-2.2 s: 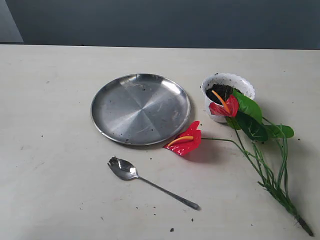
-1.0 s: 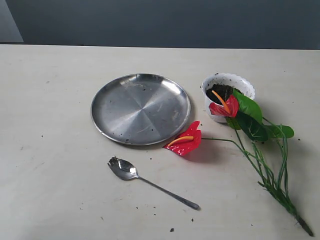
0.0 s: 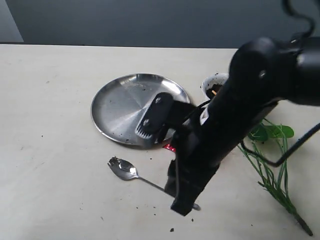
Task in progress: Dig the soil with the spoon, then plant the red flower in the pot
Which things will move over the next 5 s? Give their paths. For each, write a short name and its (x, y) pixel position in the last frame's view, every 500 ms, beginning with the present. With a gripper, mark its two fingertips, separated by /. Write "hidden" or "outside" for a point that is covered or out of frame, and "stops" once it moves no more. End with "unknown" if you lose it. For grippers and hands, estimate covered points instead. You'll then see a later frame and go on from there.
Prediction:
metal spoon: (149, 182) (149, 182) (148, 181) (148, 181) (148, 181) (148, 181) (148, 181) (148, 182) (155, 187) (172, 146) (193, 73)
robot's right gripper: (169, 193)/(174, 176) (127, 201)/(134, 179) (139, 209)/(145, 188) (140, 197)/(145, 177) (153, 190)/(159, 171) (154, 191)/(160, 172) (153, 192)/(159, 173) (155, 195)/(160, 180) (165, 195)/(166, 193) (148, 170)/(149, 168) (157, 83)/(157, 81)

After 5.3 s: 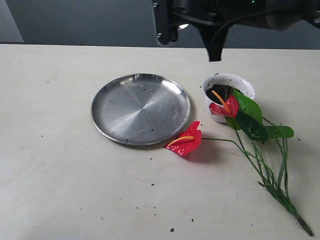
metal spoon: (206, 30) (234, 56) (248, 63) (258, 63) (250, 69) (247, 71) (248, 71) (248, 71) (219, 73) (183, 75) (146, 77)
robot's right gripper: (213, 19)/(213, 16) (283, 41)/(282, 39) (275, 37)/(274, 36) (262, 63)/(261, 61) (250, 73)/(248, 72) (254, 58)/(253, 57) (256, 58)/(255, 57) (251, 71)/(250, 70) (253, 56)/(252, 54) (223, 76)/(224, 74) (153, 81)/(154, 80)

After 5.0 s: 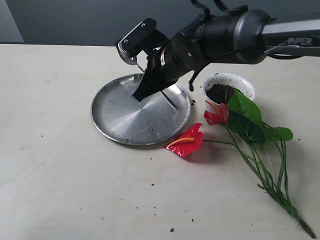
metal spoon: (146, 77) (145, 97) (144, 106) stops
red flower with green stems and leaves: (245, 145) (245, 145) (245, 145) (245, 145) (245, 145) (245, 145) (245, 145) (246, 147) (248, 146) (252, 111) (251, 17)
robot's right gripper: (153, 81)/(154, 80) (149, 105)/(150, 104) (141, 95)/(151, 89) (173, 64)/(185, 58) (234, 128)/(249, 120) (249, 186)/(272, 172) (252, 176)/(275, 164) (250, 183)/(272, 171) (261, 185)/(263, 184) (265, 148)/(267, 147) (277, 36)/(279, 36)

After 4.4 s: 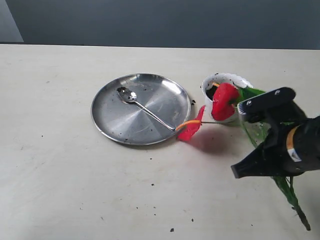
red flower with green stems and leaves: (251, 134) (256, 17) (231, 15) (214, 15) (197, 14) (194, 16) (214, 23) (224, 27) (235, 30) (241, 35) (238, 38)
robot's right gripper: (264, 161)/(266, 160) (269, 58)/(272, 57) outside outside outside outside (218, 8)/(219, 7) (233, 34)/(235, 34) (238, 49)/(239, 48) (232, 70)/(233, 70) (230, 75)/(231, 75)

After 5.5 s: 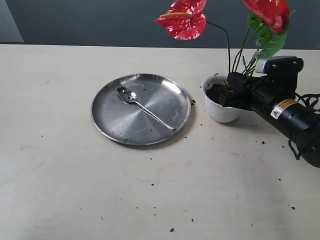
red flower with green stems and leaves: (237, 40) (233, 43) (229, 45) (222, 45) (212, 42) (203, 40) stops
robot's right gripper: (231, 82)/(232, 82) (230, 87)/(231, 87) (226, 90)/(227, 90) (229, 114)/(239, 113) (232, 94)/(242, 92) (243, 78)/(250, 77) (309, 62)/(309, 62) outside outside outside outside

